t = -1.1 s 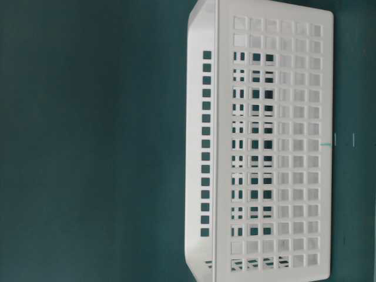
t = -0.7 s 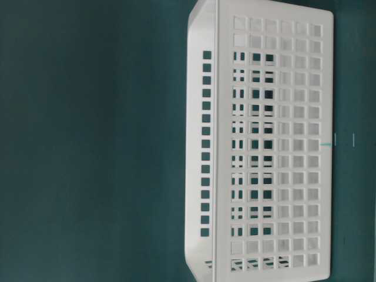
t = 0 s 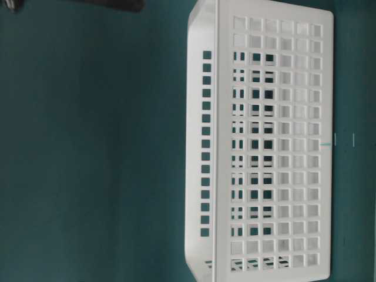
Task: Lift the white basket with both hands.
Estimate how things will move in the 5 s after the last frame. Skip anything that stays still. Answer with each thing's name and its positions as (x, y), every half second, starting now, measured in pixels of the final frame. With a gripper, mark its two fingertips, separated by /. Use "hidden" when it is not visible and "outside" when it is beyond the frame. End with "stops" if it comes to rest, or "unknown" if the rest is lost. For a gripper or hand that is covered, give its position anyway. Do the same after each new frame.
white perforated plastic basket: (260, 143) (260, 143) (260, 143) (260, 143) (260, 143) (260, 143) (260, 143) (260, 143) (260, 143) (256, 143) (249, 143)
left gripper: outside outside (141, 281)/(141, 281) (145, 281)/(145, 281) (167, 260)/(172, 281) (223, 247)/(227, 281) (246, 251)/(250, 281) (252, 263)/(255, 278) (254, 264)/(256, 273) (250, 265)/(251, 273) (240, 265)/(241, 273)
right gripper: (144, 5)/(147, 0) (158, 2)/(155, 0) (172, 0)/(163, 0) (180, 24)/(175, 0) (202, 34)/(198, 0) (239, 40)/(238, 0) (254, 37)/(254, 2) (258, 29)/(258, 12) (258, 29)/(258, 21) (255, 28)/(256, 20) (249, 28)/(250, 19)

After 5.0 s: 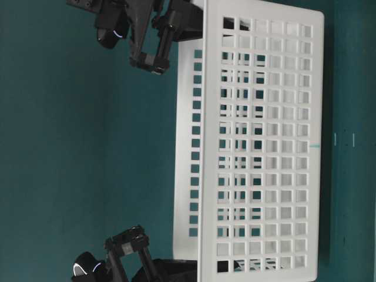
white perforated plastic basket: (248, 143) (259, 142) (281, 145) (298, 145) (306, 146) (310, 145) stops
left gripper: (240, 265)/(241, 273) (251, 277)/(252, 281) (268, 281)/(269, 281) (283, 281)/(284, 281) (296, 281)/(297, 281) (301, 281)/(302, 281) (306, 281)/(308, 281) (310, 281)/(315, 281) (281, 281)/(284, 281) outside outside
right gripper: (249, 28)/(250, 19) (251, 21)/(252, 13) (271, 8)/(272, 1) (287, 0)/(288, 0) (303, 0)/(304, 0) (310, 0)/(312, 0) (312, 0)/(313, 0) (319, 10)/(319, 0) (295, 7)/(295, 0) (203, 1)/(201, 0) (101, 1)/(100, 0)

